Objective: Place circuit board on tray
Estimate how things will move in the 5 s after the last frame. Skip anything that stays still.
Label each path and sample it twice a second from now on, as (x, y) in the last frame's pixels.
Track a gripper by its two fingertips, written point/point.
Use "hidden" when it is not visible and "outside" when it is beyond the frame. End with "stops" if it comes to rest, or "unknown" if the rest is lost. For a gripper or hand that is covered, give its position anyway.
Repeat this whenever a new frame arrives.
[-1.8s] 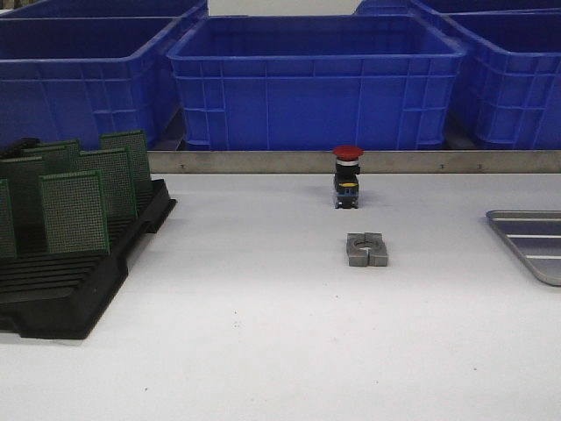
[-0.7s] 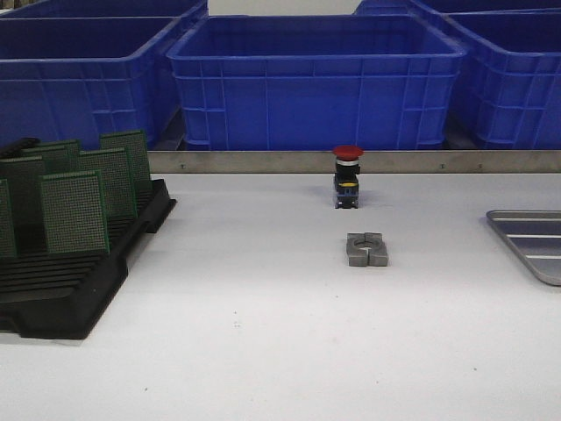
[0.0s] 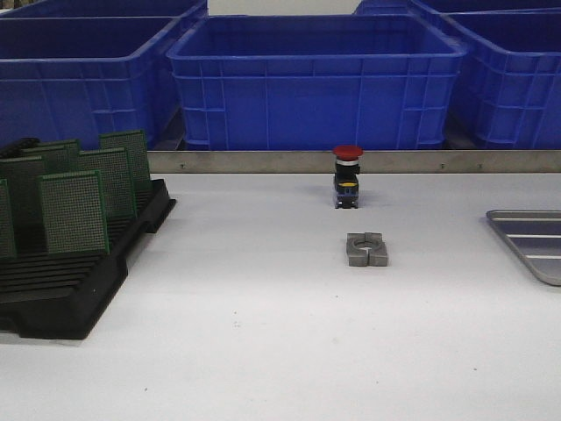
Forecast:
green perforated circuit board: (75, 213) (75, 213) (75, 213) (75, 213) (75, 213) (75, 213) (76, 201) (77, 185) (79, 169) (175, 87) (296, 54)
robot's left gripper: outside outside outside (4, 121)/outside (54, 161)/(28, 195) (68, 193)/(45, 227) (84, 215)/(65, 244) (75, 228)/(73, 231) (83, 180)/(83, 181) (174, 94)/(174, 94) (348, 74)/(348, 74)

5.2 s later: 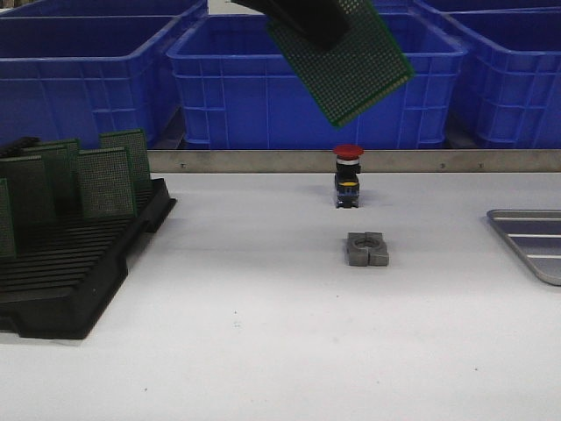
green perforated circuit board: (339, 55) (339, 55) (339, 55) (339, 55) (339, 55) (339, 55) (339, 55) (338, 54) (338, 52) (437, 33) (559, 11)
robot's right gripper: outside outside outside outside outside (444, 20)/(454, 23) (358, 86)/(368, 87) (344, 73)/(348, 74) (344, 73)/(344, 73) (386, 52)/(386, 52) outside

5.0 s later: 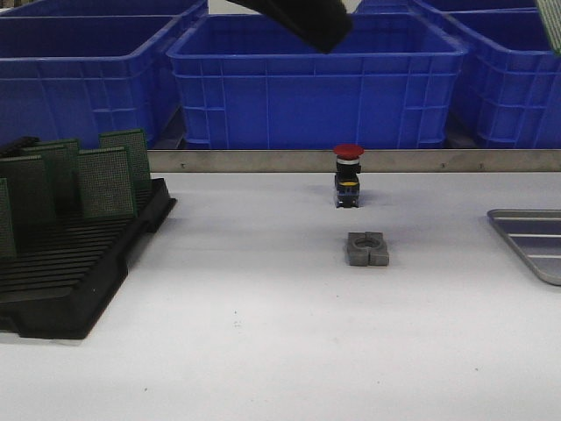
green perforated circuit board: (559, 11) hidden (559, 232) (559, 238) (558, 243) stops
robot's left gripper: (357, 71)/(367, 80) (357, 71)/(367, 80) (357, 71)/(367, 80) (357, 71)/(367, 80) (357, 71)/(367, 80) (357, 71)/(367, 80) (251, 38)/(254, 49) (105, 74)/(98, 97) (96, 124)/(86, 148) (104, 153)/(96, 177) (106, 160)/(98, 184)
robot's right gripper: outside outside outside outside (559, 216)/outside outside stops

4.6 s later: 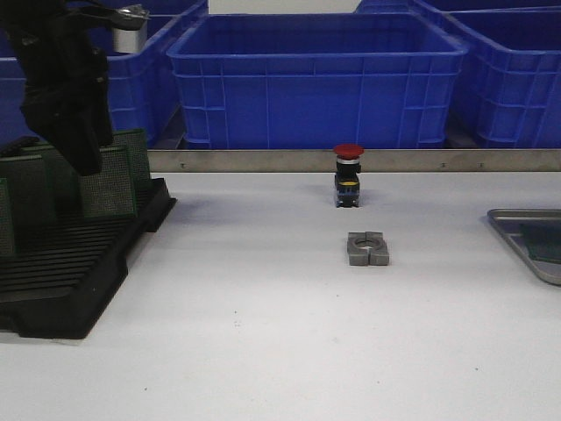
green perforated circuit board: (107, 183) (107, 183) (106, 183) (104, 184) (104, 179) (122, 145) (205, 97) (326, 95) (377, 102) stops
robot's left gripper: (105, 156)/(97, 180) (107, 162)/(99, 186) (113, 176)/(105, 200) (110, 184)/(108, 191) (107, 190)/(106, 191) (121, 150)/(121, 150) (206, 94)/(206, 94) (377, 103)/(378, 103) (398, 117)/(398, 117) stops
robot's right gripper: outside outside outside outside outside outside outside outside (534, 159)/(556, 196) (477, 108)/(488, 128) (459, 72)/(463, 80)

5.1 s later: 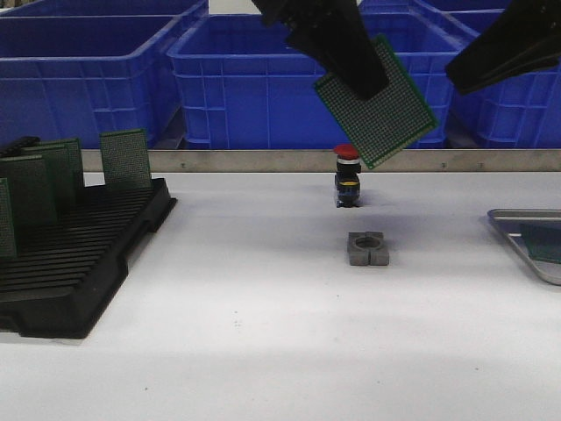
green perforated circuit board: (376, 102) (376, 102) (376, 102) (377, 103) (378, 105) (412, 96) (514, 89) (559, 146) (559, 190) (559, 213) (559, 224)
robot's left gripper: (398, 117)/(398, 117) (398, 117)/(398, 117) (398, 117)/(398, 117) (398, 117)/(399, 118) (397, 118)/(399, 120) (389, 110)/(410, 126) stops
robot's right gripper: (447, 78)/(449, 85) (408, 99)/(409, 104) (384, 104)/(384, 108) (378, 107)/(378, 108) (379, 109)/(379, 109) (392, 114)/(392, 115) (530, 76)/(530, 77) outside outside stops

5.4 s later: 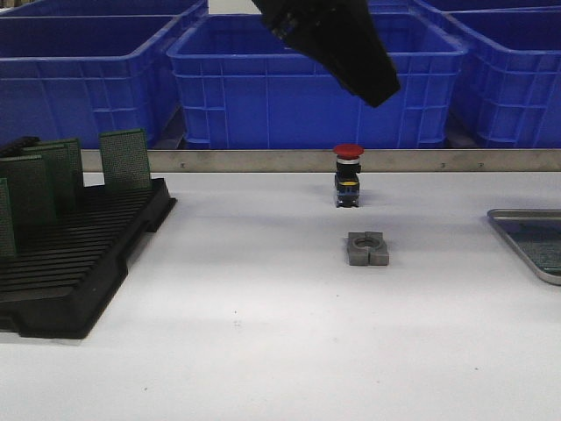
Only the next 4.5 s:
robot's left gripper: (389, 109)/(411, 126) (389, 109)/(411, 126) (376, 98)/(404, 109) outside outside outside outside outside outside outside
robot's right gripper: outside outside (559, 144)/outside (509, 32)/(541, 50) outside outside outside outside outside outside

